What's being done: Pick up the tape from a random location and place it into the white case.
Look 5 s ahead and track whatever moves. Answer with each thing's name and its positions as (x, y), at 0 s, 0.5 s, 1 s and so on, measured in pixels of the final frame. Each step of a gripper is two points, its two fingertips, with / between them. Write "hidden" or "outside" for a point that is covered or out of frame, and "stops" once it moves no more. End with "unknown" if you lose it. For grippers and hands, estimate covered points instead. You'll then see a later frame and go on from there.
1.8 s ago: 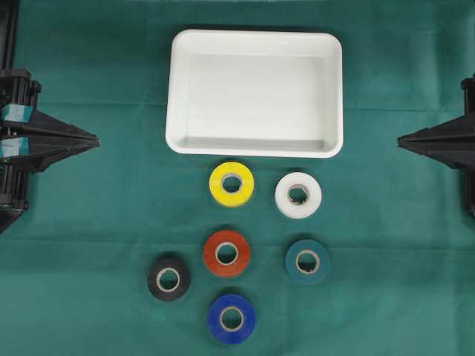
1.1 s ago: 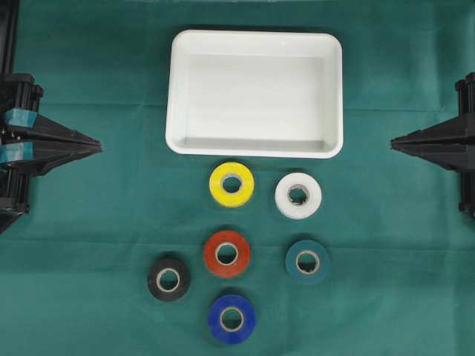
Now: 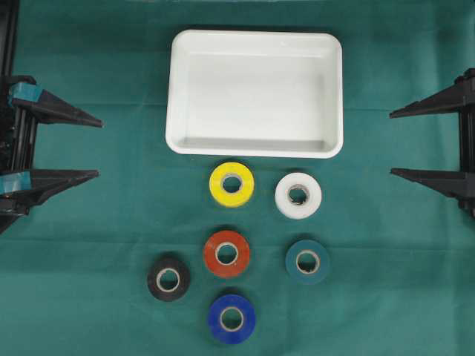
robot's left gripper: (102, 117)/(94, 183) (101, 150)/(85, 217) (134, 158)/(119, 224) (214, 174)/(201, 241) (297, 194)/(285, 262) (349, 205)/(337, 272) (347, 209)/(334, 273) (341, 215)/(322, 273) (342, 215)/(323, 274) (342, 218)/(324, 274) (333, 225)/(316, 277)
robot's right gripper: (398, 178)/(393, 111) (397, 178)/(392, 111) (396, 178)/(391, 112) (396, 178)/(390, 112) (395, 178)/(390, 112) (394, 179)/(389, 113) (393, 178)/(388, 112) (389, 179)/(384, 114) stops

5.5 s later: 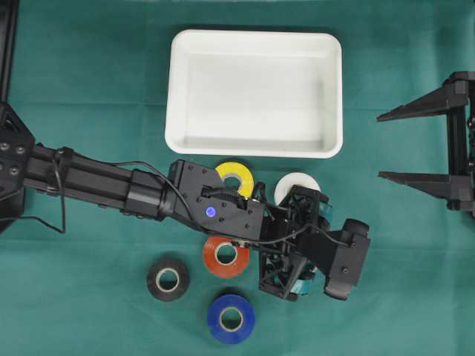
teal tape roll: (307, 262) (307, 262) (307, 262) (307, 262) (307, 263) (303, 259) (299, 261) (298, 252) (289, 209) (273, 136) (260, 80)
robot's left gripper: (331, 231)/(315, 280) (326, 226)/(312, 272) (322, 239)/(315, 262) (317, 245)/(314, 256) (320, 243)/(317, 254) (319, 234)/(314, 247) (319, 238)/(314, 252) (319, 238)/(314, 252) (297, 179)/(294, 193) (271, 91)/(271, 104) (262, 54)/(263, 66)

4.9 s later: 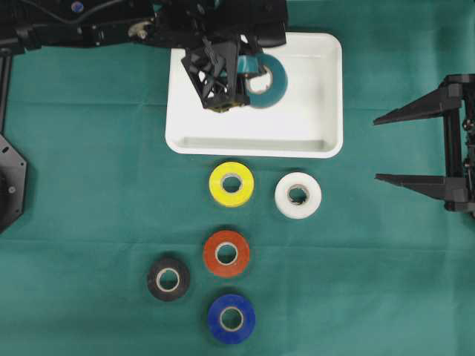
teal tape roll: (260, 80) (260, 80) (258, 81) (254, 86) (246, 95) (242, 96) (242, 99) (243, 101) (243, 101) (243, 101) hidden
robot's left gripper: (262, 55)/(263, 68) (261, 55)/(263, 67) (260, 55)/(262, 68) (254, 63)/(255, 75) (250, 72)/(252, 83) (243, 78)/(245, 87) (242, 73)/(246, 87) (240, 58)/(249, 99) (238, 33)/(249, 80) (235, 22)/(245, 73) (249, 96)/(248, 150)

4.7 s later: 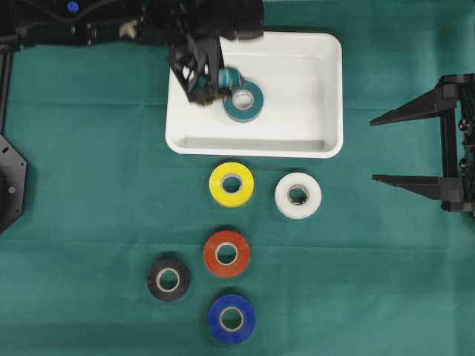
robot's left gripper: (236, 35)/(245, 86) (256, 121)/(251, 176) (229, 108)/(225, 166) (150, 90)/(148, 156) (90, 95)/(88, 160) (79, 112)/(78, 170) stops
robot's right gripper: (378, 182)/(373, 119) (378, 183)/(373, 119) (378, 183)/(373, 119) (378, 182)/(374, 119) (378, 183)/(374, 120) (378, 184)/(373, 122) (378, 185)/(373, 123) (379, 191)/(373, 129) (362, 194)/(356, 133) (301, 200)/(296, 139) (241, 204)/(237, 144)

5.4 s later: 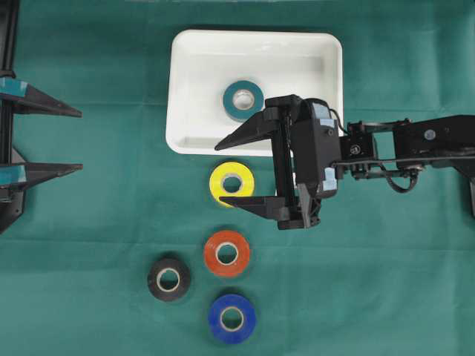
robot's right gripper: (224, 205)/(220, 144) (226, 205)/(223, 146) (228, 209)/(228, 154) (236, 210)/(236, 156) (235, 210)/(236, 156) (232, 216)/(233, 165) (230, 220)/(232, 173) (229, 220)/(230, 175) (229, 220)/(230, 176) (230, 206)/(231, 189) (232, 207)/(233, 189)

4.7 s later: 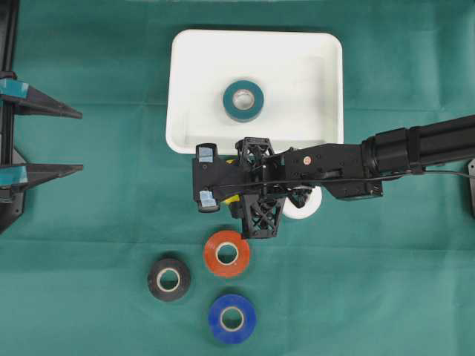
yellow tape roll: (231, 182) (229, 174) (227, 167) (226, 161) (227, 160) (227, 151) (228, 129) (228, 108) (235, 65) (261, 34) (294, 39)
robot's right gripper: (230, 206)/(232, 189) (226, 204)/(227, 185) (224, 193)/(225, 172) (224, 186)/(225, 163) (226, 185)/(227, 162) (226, 186)/(227, 163) (226, 185)/(227, 161) (225, 161)/(226, 138) (228, 78)/(234, 57) (250, 65)/(257, 45) (286, 63)/(294, 44)

